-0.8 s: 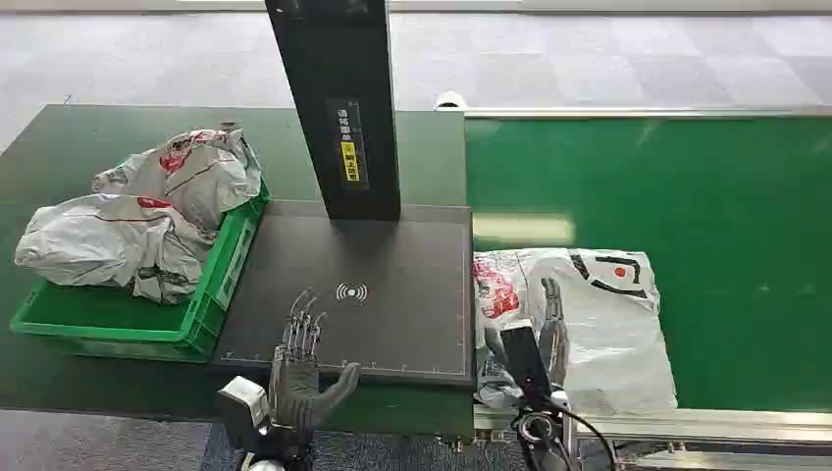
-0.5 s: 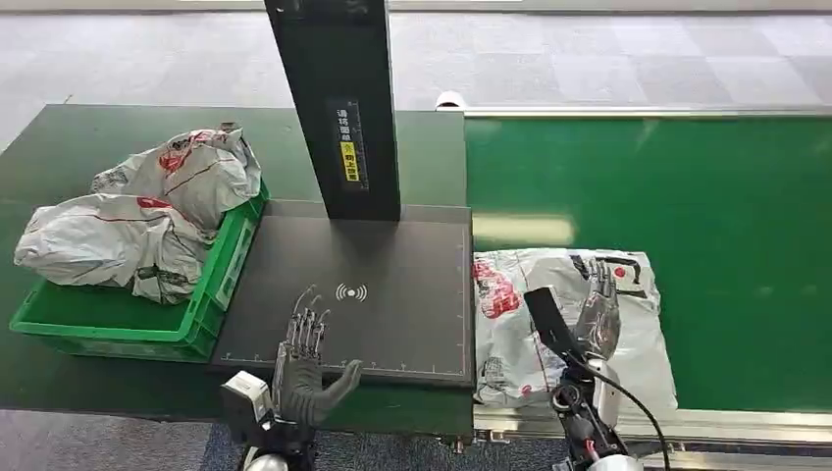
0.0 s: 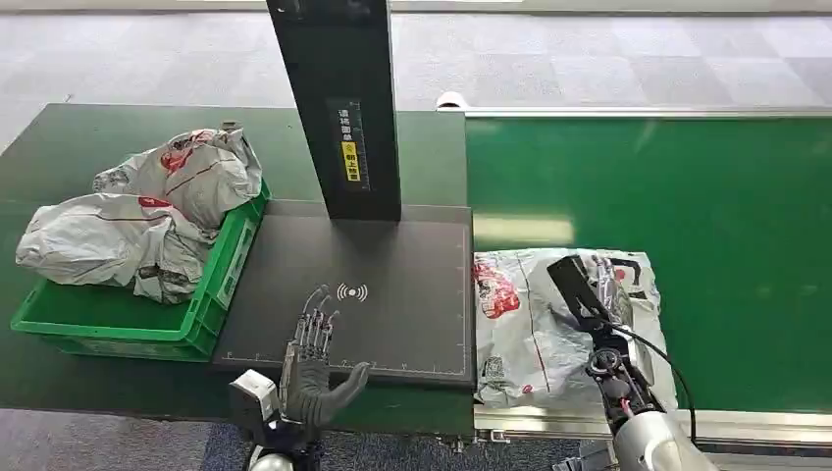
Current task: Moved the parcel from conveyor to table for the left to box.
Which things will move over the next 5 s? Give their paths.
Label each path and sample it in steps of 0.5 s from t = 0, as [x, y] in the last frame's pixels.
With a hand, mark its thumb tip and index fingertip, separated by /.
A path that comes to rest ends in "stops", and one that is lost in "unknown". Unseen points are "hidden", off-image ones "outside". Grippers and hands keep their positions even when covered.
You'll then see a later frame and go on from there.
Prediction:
white plastic parcel with red and black print: [571, 329] [566, 333] [562, 333] [578, 272] [629, 282] [446, 290] [406, 296] [365, 302] [367, 314] [369, 324] [370, 323]
left robot hand: [364, 366]/[324, 288] [381, 369]/[343, 288] [385, 367]/[346, 288] [365, 369]/[318, 293] [352, 354]/[296, 275] [335, 332]/[268, 250] [334, 325]/[260, 252] [333, 319]/[252, 255] [292, 312]/[203, 246] [272, 310]/[180, 236] [330, 331]/[270, 229]
right robot hand: [553, 311]/[597, 259] [538, 333]/[572, 281] [542, 329]/[572, 286] [620, 273]/[645, 251] [690, 291]/[745, 261] [504, 258]/[530, 230] [447, 262]/[469, 230] [389, 267]/[407, 230] [394, 269]/[429, 222] [401, 269]/[451, 212] [427, 261]/[490, 193]

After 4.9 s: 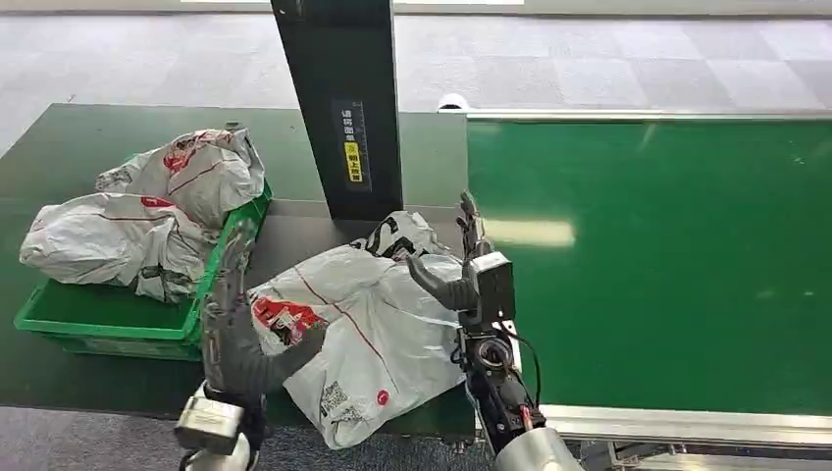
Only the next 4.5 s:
white plastic parcel with red and black print: [369, 324] [376, 317] [379, 313] [374, 308] [367, 303] [293, 258] [173, 169] [157, 144] [152, 180] [148, 208]
left robot hand: [320, 329]/[247, 223] [370, 337]/[362, 257] [400, 339]/[430, 276] [395, 327]/[411, 276] [382, 306]/[376, 276] [276, 290]/[277, 254] [129, 236]/[124, 187] [144, 172]/[113, 126] [172, 180]/[149, 142] [195, 186]/[178, 155]
right robot hand: [411, 260]/[465, 195] [494, 265]/[590, 185] [543, 270]/[661, 181] [547, 282]/[657, 201] [555, 298]/[656, 228] [562, 305]/[657, 239] [567, 312]/[655, 249] [557, 313]/[638, 249] [544, 310]/[619, 246] [534, 308]/[603, 243]

